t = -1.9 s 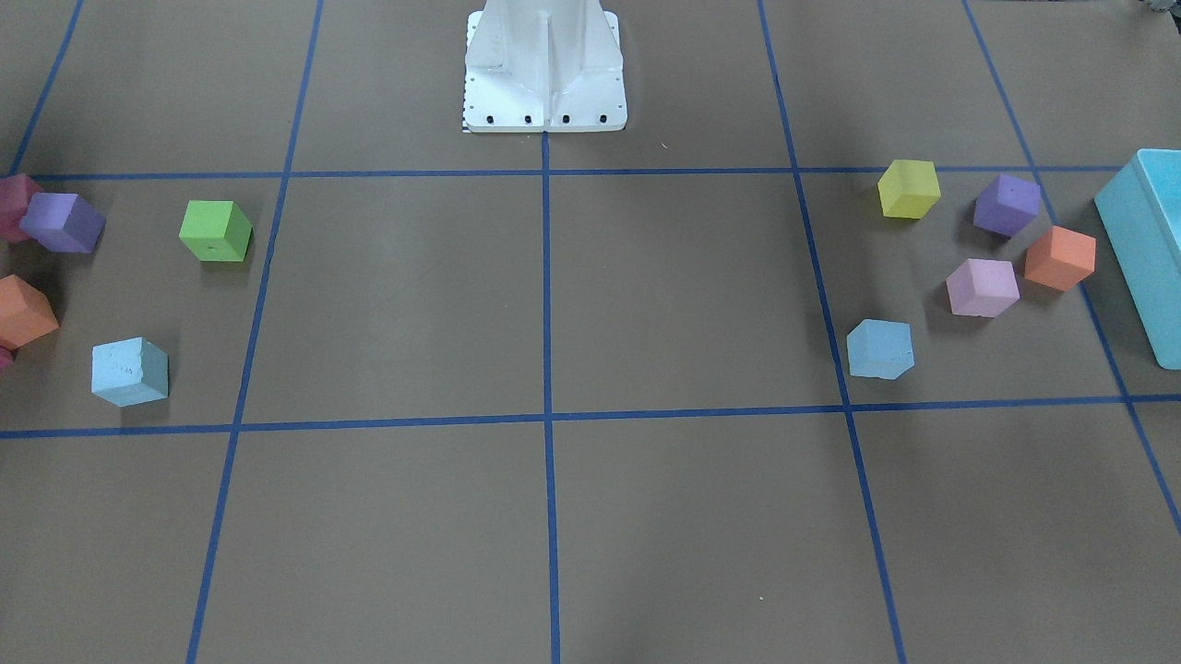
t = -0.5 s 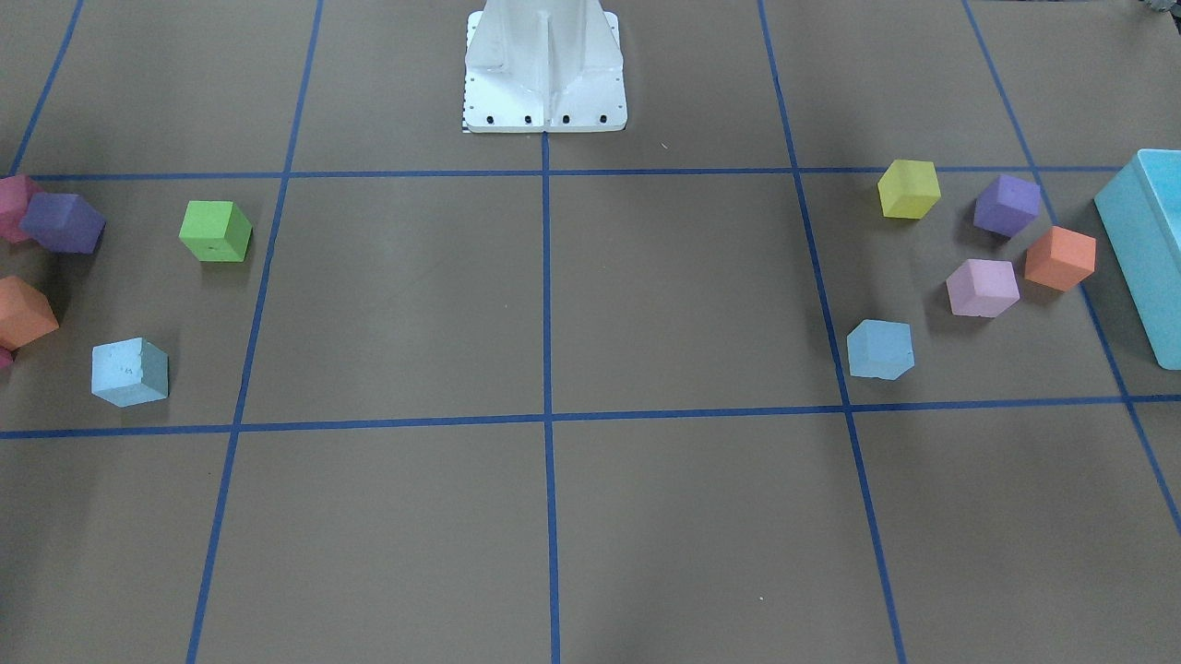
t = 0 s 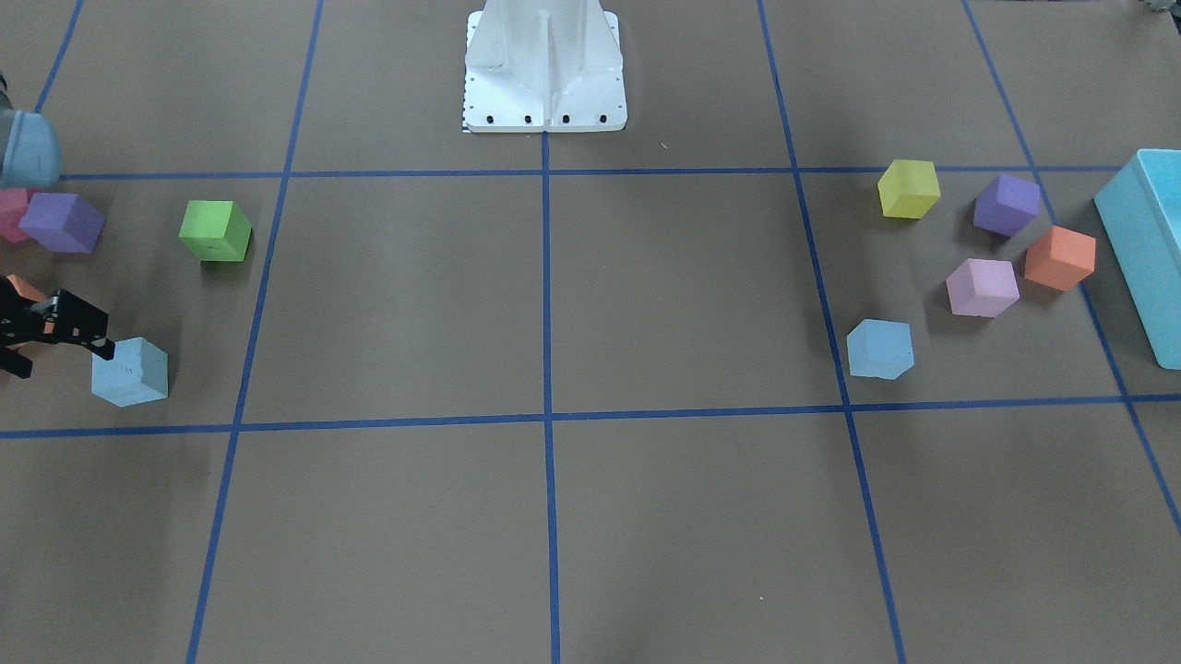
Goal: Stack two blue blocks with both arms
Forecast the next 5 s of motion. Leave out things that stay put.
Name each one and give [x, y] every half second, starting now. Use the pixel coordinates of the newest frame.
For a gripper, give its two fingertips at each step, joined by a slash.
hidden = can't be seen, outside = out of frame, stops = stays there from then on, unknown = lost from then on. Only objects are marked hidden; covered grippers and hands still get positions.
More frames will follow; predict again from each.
light blue block: [129, 371] [129, 371] [129, 371] [129, 371] [133, 372] [136, 372] [172, 374] [239, 371] [339, 331] [433, 294] [467, 283]
robot's left gripper: outside outside outside outside outside outside outside outside/[1175, 360] [1104, 375]/[1032, 392] [994, 365]/[927, 383] [947, 355]/[882, 372]
robot's right gripper: [107, 354]/[30, 371] [142, 368]/[66, 385] [153, 377]/[78, 395] [149, 375]/[74, 393] [157, 373]/[88, 389] [161, 375]/[116, 387] [189, 384]/[146, 396] [259, 377]/[216, 387] [381, 339]/[341, 344] [452, 300]/[415, 302] [508, 270]/[472, 270]

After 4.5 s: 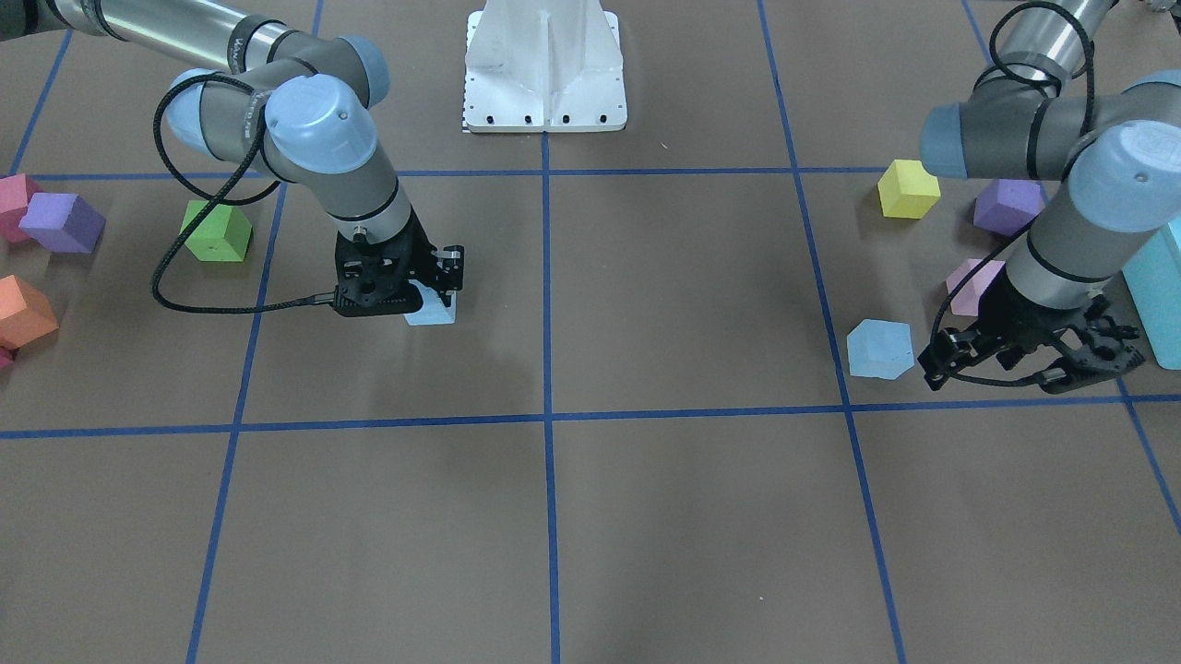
light blue block: [430, 295] [463, 284] [497, 273] [525, 265] [537, 262] stops
light blue block: [880, 349] [880, 349] [880, 349] [880, 349] [880, 349] [880, 349] [880, 349] [879, 349] [864, 343] [778, 314] [692, 285]
robot's left gripper: [1002, 367]/[935, 385] [949, 355]/[884, 372] [944, 357]/[875, 365] [944, 359]/[873, 361] [943, 359]/[872, 360] [943, 361]/[873, 361] [933, 356]/[866, 353] [912, 349]/[847, 346] [904, 354]/[848, 351] [846, 347]/[804, 343] [737, 298]/[693, 299]
robot's right gripper: [446, 304]/[408, 306] [504, 271]/[468, 272] [528, 275]/[494, 274] [543, 275]/[509, 274] [554, 272]/[519, 272] [562, 274]/[500, 275] [547, 270]/[480, 272] [540, 273]/[472, 275] [527, 280]/[458, 282] [435, 305]/[361, 311] [297, 339]/[216, 352]

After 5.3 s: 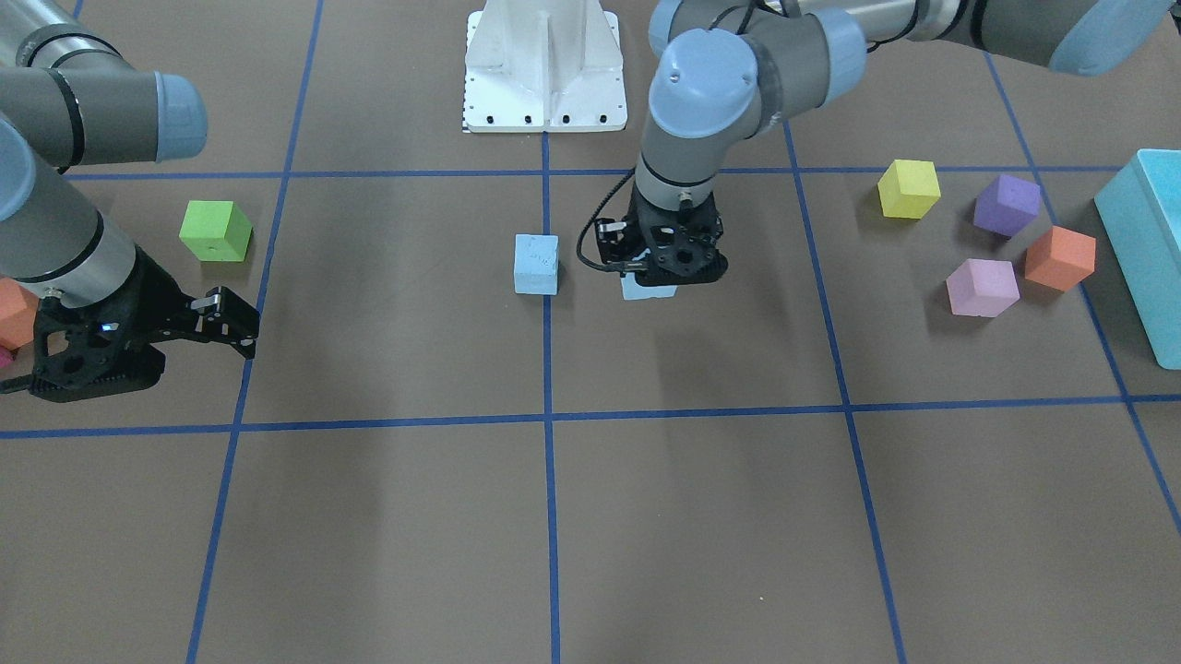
light blue block: [648, 269] [588, 250] [550, 238] [545, 240] stops
robot's left gripper: [665, 268]/[622, 271] [592, 238]/[550, 241] [571, 243]/[530, 246] [564, 246]/[523, 248] [560, 245]/[519, 247] [564, 243]/[516, 246] [572, 239]/[505, 239] [672, 264]/[594, 261] [1032, 339]/[940, 327] outside outside
robot's right gripper: [248, 353]/[165, 367] [207, 370]/[122, 384] [204, 371]/[119, 385] [204, 371]/[119, 385] [205, 371]/[120, 384] [205, 371]/[120, 384] [206, 372]/[121, 386] [204, 375]/[119, 387] [107, 410]/[17, 425] outside outside

